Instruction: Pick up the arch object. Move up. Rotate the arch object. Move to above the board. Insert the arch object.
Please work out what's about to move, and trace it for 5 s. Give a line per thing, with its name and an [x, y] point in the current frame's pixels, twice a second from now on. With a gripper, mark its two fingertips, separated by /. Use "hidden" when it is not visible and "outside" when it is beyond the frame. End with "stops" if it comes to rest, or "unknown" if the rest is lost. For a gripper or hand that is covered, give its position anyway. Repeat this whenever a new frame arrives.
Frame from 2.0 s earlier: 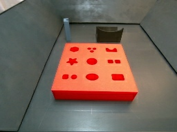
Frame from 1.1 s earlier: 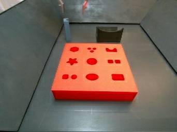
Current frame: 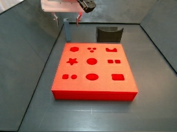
blue-gray arch peg: [67, 30] [69, 29] [68, 29] [68, 24] [72, 14] [75, 7] [77, 3] [77, 4] [77, 13] [78, 20] [78, 26]
gripper: [77, 26]/[60, 26] [72, 26]/[65, 26] [72, 26]/[64, 26] [72, 22]/[64, 22] [75, 10]/[66, 11] outside outside outside [82, 9]/[73, 9] [82, 20]/[74, 20] [82, 27]/[75, 27]

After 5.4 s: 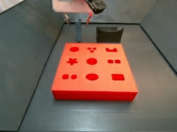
blue-gray arch peg: [79, 30] [79, 30] [79, 30] [79, 30] [79, 30] [79, 30] [79, 30] [79, 30] [79, 29] [79, 20] hidden
gripper: [87, 27]/[71, 27] [87, 15]/[69, 15] [86, 15]/[69, 13] [85, 16]/[71, 12] [83, 17]/[73, 12] [80, 17]/[76, 11] [77, 18]/[78, 12] [77, 27]/[78, 20] [78, 31]/[78, 27] [79, 20]/[79, 17] [79, 6]/[79, 4]

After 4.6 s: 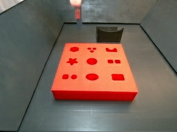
blue-gray arch peg: [79, 17] hidden hidden hidden hidden hidden hidden hidden hidden [105, 20] [112, 31]
gripper: [79, 18]/[79, 15] [79, 4]/[79, 1] outside outside outside outside outside outside outside [111, 23]/[99, 23] [117, 34]/[106, 34]

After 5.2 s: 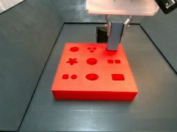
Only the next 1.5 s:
blue-gray arch peg: [115, 36] [117, 37] [117, 42] [118, 46]
red board with shaped holes: [94, 70] [94, 70] [97, 69] [99, 69]
gripper: [121, 36]/[110, 35] [124, 38]/[113, 37] [121, 39]/[111, 39] [123, 50]/[114, 49]

